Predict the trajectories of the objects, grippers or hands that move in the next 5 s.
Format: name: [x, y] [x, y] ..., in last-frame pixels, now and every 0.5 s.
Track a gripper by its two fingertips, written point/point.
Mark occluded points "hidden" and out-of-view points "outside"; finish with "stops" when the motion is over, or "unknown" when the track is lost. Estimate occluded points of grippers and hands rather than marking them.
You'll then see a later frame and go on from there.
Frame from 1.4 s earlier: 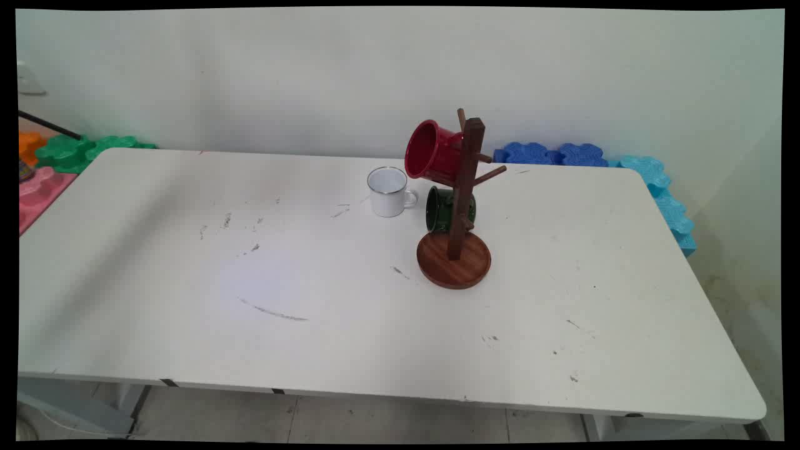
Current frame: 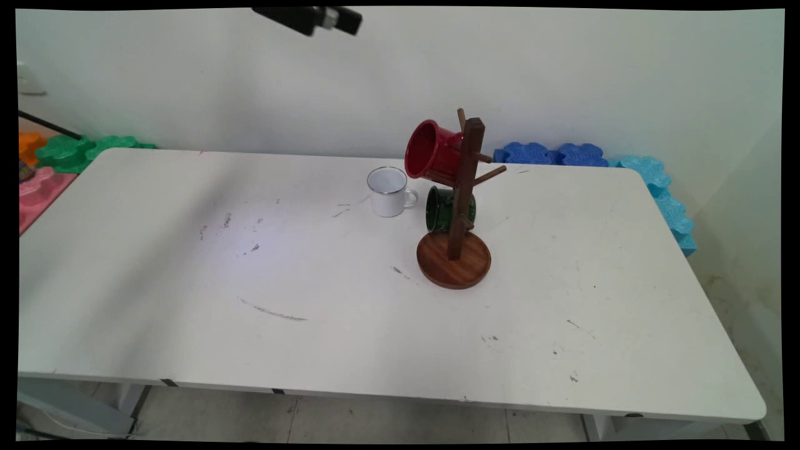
black robot gripper: [354, 0]/[359, 24] [378, 28]/[383, 67] [398, 57]/[402, 103] [408, 81]/[410, 127] [418, 95]/[418, 140] [429, 100]/[423, 143] [440, 104]/[429, 146] [446, 109]/[432, 146] [442, 115]/[432, 139] [438, 120]/[432, 132] [434, 114]/[430, 120]

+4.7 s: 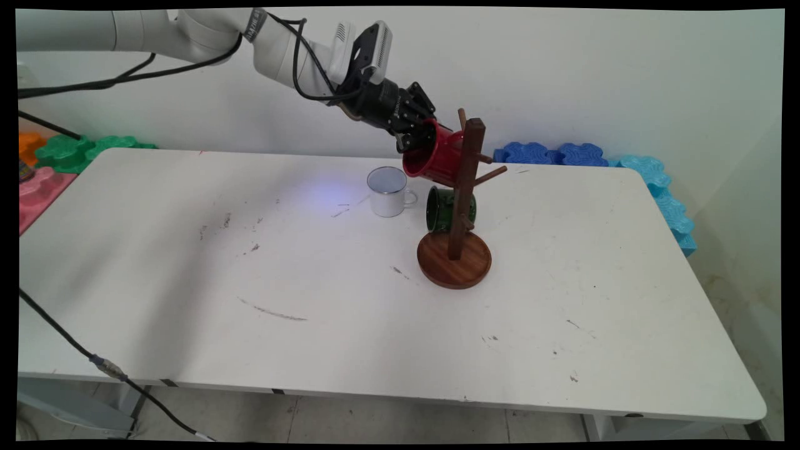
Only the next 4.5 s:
red mug: [436, 153] [433, 136] [430, 119] [421, 107] [390, 112] [353, 133] [329, 163] [317, 194] [316, 212] [318, 219]
black robot gripper: [436, 122]/[432, 129] [431, 106]/[428, 113] [426, 89]/[423, 97] [416, 77]/[412, 84] [383, 81]/[380, 88] [348, 101]/[344, 108] [326, 131]/[321, 137] [316, 162]/[311, 168] [316, 182]/[311, 188] [318, 189]/[312, 194]

